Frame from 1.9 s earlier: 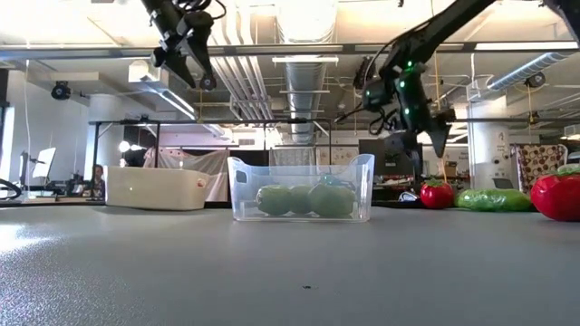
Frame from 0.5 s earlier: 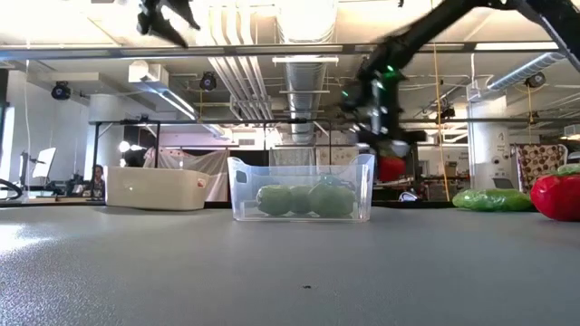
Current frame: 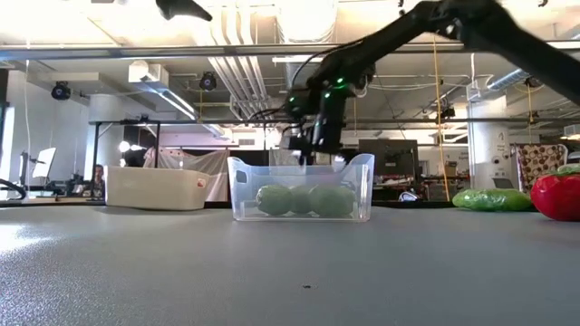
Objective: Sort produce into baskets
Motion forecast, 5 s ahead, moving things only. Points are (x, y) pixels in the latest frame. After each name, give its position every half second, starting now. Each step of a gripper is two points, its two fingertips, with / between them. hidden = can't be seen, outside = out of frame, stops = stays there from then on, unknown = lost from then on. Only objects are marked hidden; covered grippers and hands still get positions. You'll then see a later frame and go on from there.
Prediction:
red tomato: hidden hidden hidden hidden hidden hidden hidden hidden hidden (282, 142) (229, 117)
robot's left gripper: (212, 18)/outside (191, 14)/outside (199, 27)/(202, 3) (202, 32)/(205, 9) (219, 74)/(226, 56) (263, 127)/(275, 114) (295, 163)/(313, 154) (297, 187)/(317, 182) (294, 198)/(314, 195) (289, 177)/(306, 173) (229, 111)/(244, 109)
robot's right gripper: (308, 187)/(332, 191) (301, 205)/(330, 208) (297, 194)/(327, 199) (291, 171)/(320, 177) (309, 91)/(334, 99) (334, 33)/(359, 47) (362, 25)/(385, 36) (368, 25)/(389, 36) (368, 25)/(389, 36) (366, 24)/(387, 35) (361, 25)/(385, 36)

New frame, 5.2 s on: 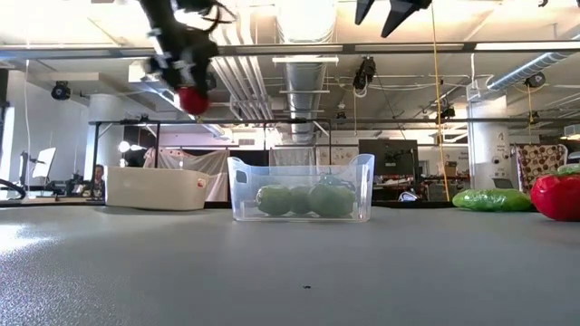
red tomato: (193, 101) (148, 118) (151, 132) (150, 154) hidden hidden hidden hidden hidden hidden hidden
red tomato: (559, 196) (559, 196) (559, 196) (559, 196) (559, 196) (559, 196) (559, 196) (559, 196) (558, 196) (557, 196) (466, 196)
robot's left gripper: (189, 101)/(205, 99) (142, 122)/(162, 121) (147, 133)/(166, 134) (146, 150)/(164, 153) (146, 180)/(162, 183) (150, 192)/(169, 195) (162, 155)/(182, 156) (196, 94)/(212, 81) (194, 86)/(205, 71) (191, 88)/(203, 72) (167, 50)/(164, 15)
robot's right gripper: (357, 25)/(382, 37) (346, 13)/(372, 31) outside/(386, 16) outside/(389, 4) outside/(390, 5) (372, 13)/(394, 28) (421, 83)/(441, 85) (509, 148)/(520, 132) (578, 184)/(569, 170) outside (491, 141)/(500, 141)

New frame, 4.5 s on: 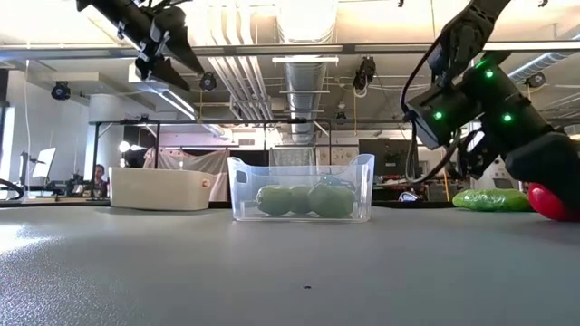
red tomato: (557, 196) (466, 196) (375, 196) (284, 196) (283, 196) (284, 198) (284, 198) (284, 198) (284, 198) (284, 198) (262, 140)
robot's left gripper: (191, 88)/(203, 72) (167, 50)/(164, 15) outside outside outside outside (139, 22)/outside (257, 95)/(211, 75) (311, 136)/(276, 130) (320, 198)/(290, 216) (315, 150)/(301, 148)
robot's right gripper: outside (491, 141)/(500, 141) (378, 175)/(421, 181) (252, 216)/(322, 225) (255, 165)/(318, 188) outside/(362, 55) outside outside outside outside outside

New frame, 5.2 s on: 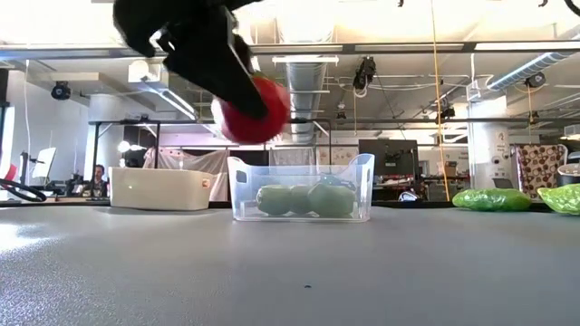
red tomato: (251, 110) (200, 102) (177, 151) (177, 174) hidden hidden hidden hidden hidden hidden hidden
white basket: (161, 188) (161, 188) (161, 188) (164, 189) (174, 189) stops
robot's left gripper: (272, 118)/(266, 116) (200, 106)/(219, 106) (169, 154)/(194, 156) (168, 183)/(195, 184) (172, 173)/(203, 175) (187, 119)/(215, 122) (184, 82)/(207, 85) (173, 45)/(193, 33) (170, 66)/(186, 54) (216, 26)/outside outside
robot's right gripper: outside (358, 59)/(362, 59) (380, 50)/(383, 62) (374, 65)/(380, 77) (366, 67)/(371, 78) (370, 70)/(371, 84) (364, 66)/(377, 82) outside/(449, 28) outside outside outside

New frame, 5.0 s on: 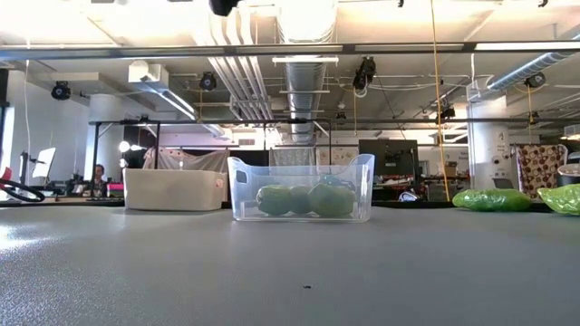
red tomato: hidden hidden hidden hidden hidden hidden (447, 152) (405, 162) (336, 178) (266, 194) (250, 196)
robot's left gripper: outside (323, 16)/outside (317, 14)/outside outside outside outside outside (179, 69)/(178, 58) (151, 95)/(138, 75) (200, 60)/(183, 19) (236, 124)/(228, 112)
robot's right gripper: outside outside outside outside outside outside (477, 102)/(508, 99) (371, 176)/(400, 192) (264, 162)/(302, 184) (237, 110)/(289, 150) (322, 15)/(360, 74)

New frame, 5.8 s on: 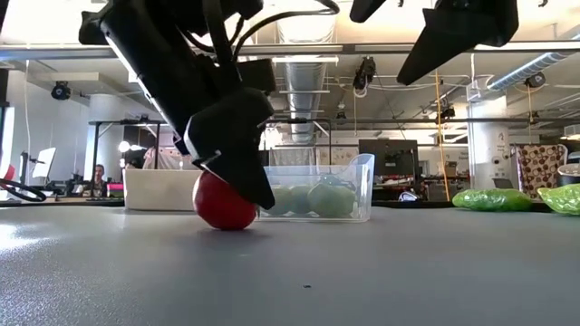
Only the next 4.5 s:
red tomato: (225, 198) (202, 161) (176, 139) (151, 166) (143, 174) (143, 174) (143, 174) hidden hidden hidden
robot's left gripper: (247, 204)/(263, 213) (198, 110)/(201, 116) (182, 140)/(197, 144) (152, 176)/(168, 181) (146, 172)/(166, 178) (158, 164)/(179, 166) (160, 156)/(182, 156) (146, 171)/(169, 170) (190, 89)/(206, 69) (192, 17)/outside
robot's right gripper: (353, 24)/(399, 83) outside/(386, 36) outside outside outside outside outside outside outside/(469, 12) outside

